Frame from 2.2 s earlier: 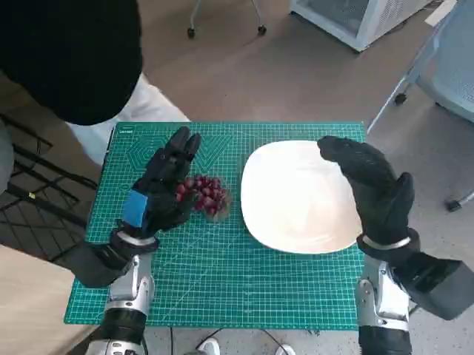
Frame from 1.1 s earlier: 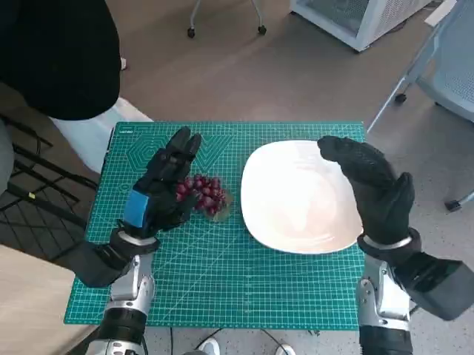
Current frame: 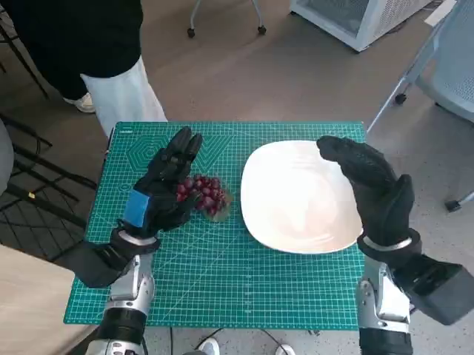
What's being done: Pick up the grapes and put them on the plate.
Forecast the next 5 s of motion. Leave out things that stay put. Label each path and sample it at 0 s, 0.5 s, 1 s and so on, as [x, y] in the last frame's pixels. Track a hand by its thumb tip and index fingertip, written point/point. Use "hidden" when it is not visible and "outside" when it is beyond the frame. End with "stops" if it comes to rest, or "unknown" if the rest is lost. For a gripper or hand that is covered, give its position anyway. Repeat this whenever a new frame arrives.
left black-gloved robot hand: [197, 195]/[199, 136] [201, 206]/[199, 131] [186, 220]/[195, 141] [185, 224]/[201, 152] [193, 219]/[210, 155] [198, 215]/[214, 161] [200, 216]/[215, 167] [201, 214]/[216, 166] [202, 212]/[216, 166] [204, 205]/[216, 167] [206, 199]/[216, 169]

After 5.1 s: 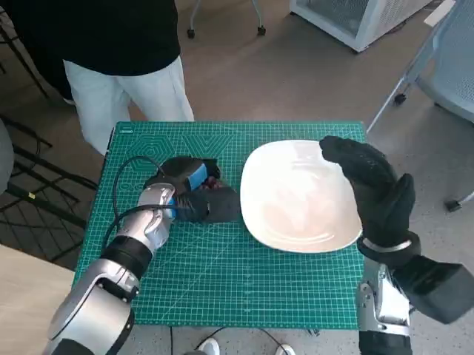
bunch of red grapes: [197, 191] [197, 189] [196, 189] [195, 186] [193, 174] [192, 166] [204, 165] [242, 169] [288, 172] [308, 177] [311, 181]
left black-gloved robot hand: [206, 198]/[216, 169] [206, 197]/[216, 171] [205, 196]/[216, 170] [204, 194]/[213, 169] [202, 186]/[212, 155] [201, 181]/[211, 144] [220, 176]/[224, 143] [266, 174]/[265, 148] [307, 183]/[316, 153] [324, 190]/[338, 158] [325, 195]/[340, 163]
right black-gloved robot hand: [407, 175]/[323, 141] [407, 172]/[321, 139] [407, 172]/[322, 138] [410, 172]/[324, 138] [412, 173]/[326, 137] [414, 173]/[328, 136] [419, 174]/[332, 136] [431, 177]/[342, 136] [447, 184]/[354, 139] [454, 188]/[359, 140] [455, 190]/[360, 141]

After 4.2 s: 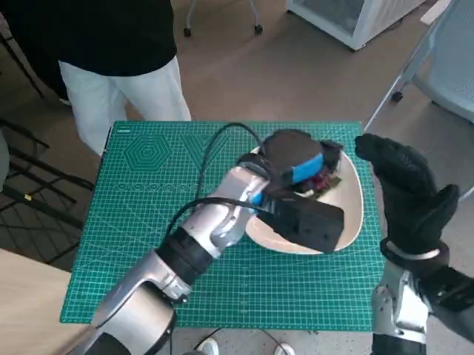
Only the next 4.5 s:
bunch of red grapes: [307, 174] [309, 178] [312, 183] [312, 200] [313, 210] stops
left black-gloved robot hand: [323, 186]/[337, 155] [324, 192]/[339, 160] [325, 197]/[341, 165] [325, 209]/[345, 170] [321, 209]/[346, 160] [293, 194]/[313, 135] [250, 173]/[249, 102] [217, 176]/[215, 112] [206, 179]/[201, 116] [210, 182]/[206, 118]
right black-gloved robot hand: [454, 187]/[358, 140] [455, 189]/[360, 140] [455, 191]/[361, 141] [454, 191]/[361, 141] [454, 191]/[361, 141] [451, 189]/[359, 141] [444, 186]/[354, 138] [434, 182]/[346, 137] [421, 176]/[335, 134] [418, 175]/[332, 134]

